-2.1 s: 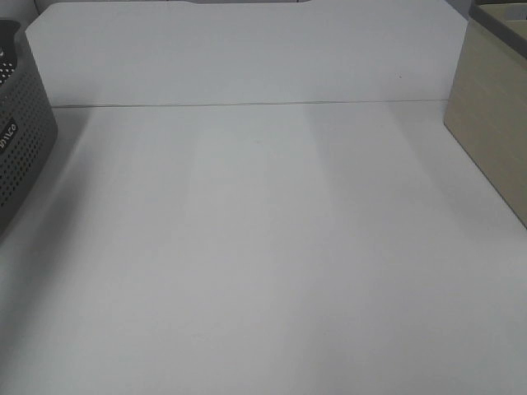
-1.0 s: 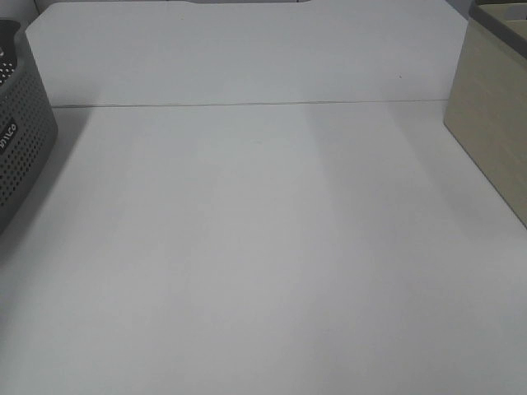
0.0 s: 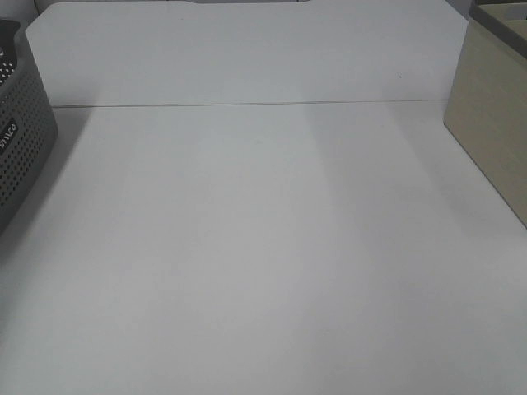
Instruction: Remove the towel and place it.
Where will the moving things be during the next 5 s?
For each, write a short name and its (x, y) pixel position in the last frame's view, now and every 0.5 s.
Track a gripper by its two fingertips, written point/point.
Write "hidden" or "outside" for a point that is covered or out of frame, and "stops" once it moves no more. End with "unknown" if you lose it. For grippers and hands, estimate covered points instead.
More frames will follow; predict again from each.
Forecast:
blue towel: hidden hidden hidden hidden hidden (55, 60) (88, 76) (127, 84) (143, 94) (150, 94) (152, 93)
right gripper: outside outside outside outside outside outside outside (411, 129)/(447, 104) (345, 131)/(369, 111) (264, 154)/(295, 128) (252, 154)/(274, 128)

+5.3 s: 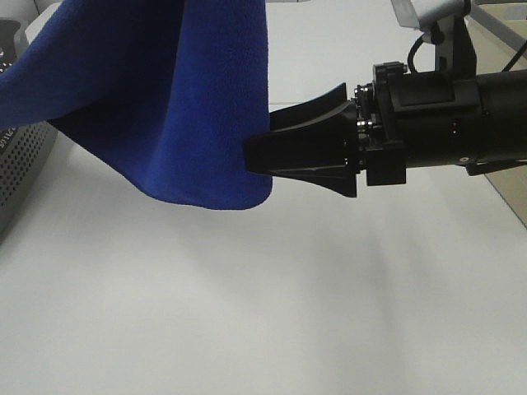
blue towel: (153, 92) (154, 94) (158, 94) (157, 97) (208, 108) (264, 120) (319, 132) (288, 112) (287, 110) (285, 137) (262, 161)
right gripper: (245, 154)/(263, 128) (237, 173)/(256, 144) (219, 198)/(241, 169) (220, 195)/(234, 180) (293, 144)/(303, 133) (371, 91)/(378, 82) (449, 37)/(452, 31) outside outside outside outside

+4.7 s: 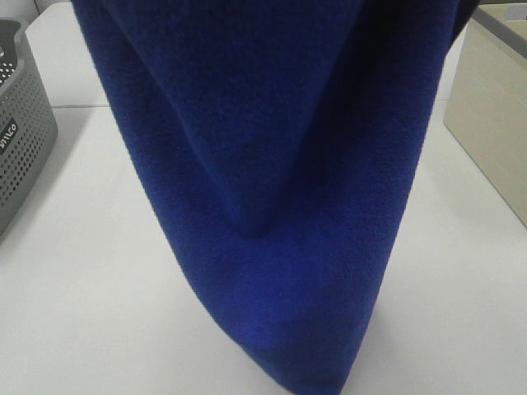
blue towel: (276, 155) (250, 166) (243, 112) (240, 47) (234, 53) (230, 77) (242, 109) (273, 75) (233, 52) (222, 66) (225, 110)
right gripper: outside outside outside outside outside outside outside outside outside (341, 10)/(346, 10) (362, 82)/(368, 82)

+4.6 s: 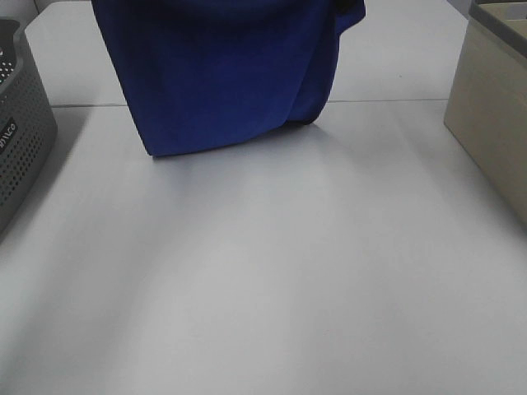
blue towel: (221, 70) (226, 120) (231, 169) (239, 222) (251, 280) (252, 285) (255, 288) (256, 289) (257, 290) (263, 290) (263, 290)
right gripper: (341, 10)/(346, 10) (368, 100)/(374, 101) (395, 190)/(401, 191) (423, 284)/(430, 287) (453, 388)/(462, 393) outside outside outside outside outside outside

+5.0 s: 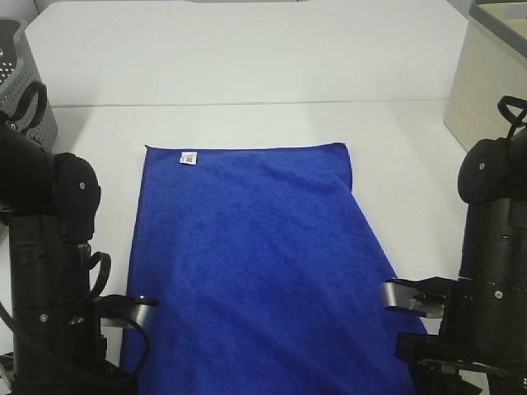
left gripper: outside outside outside (34, 198)/(80, 203) (20, 141)/(69, 141) (57, 134)/(106, 135) (88, 137)/(131, 136) (95, 147)/(135, 144) (106, 159)/(143, 154) (114, 166)/(151, 160) (117, 166)/(154, 159)
right gripper: outside outside outside (392, 203)/(455, 201) (384, 101)/(446, 100) (367, 98)/(419, 99) (360, 124)/(406, 126) (350, 144)/(393, 146) (344, 159)/(384, 161) (340, 164)/(378, 165) (332, 160)/(369, 164)

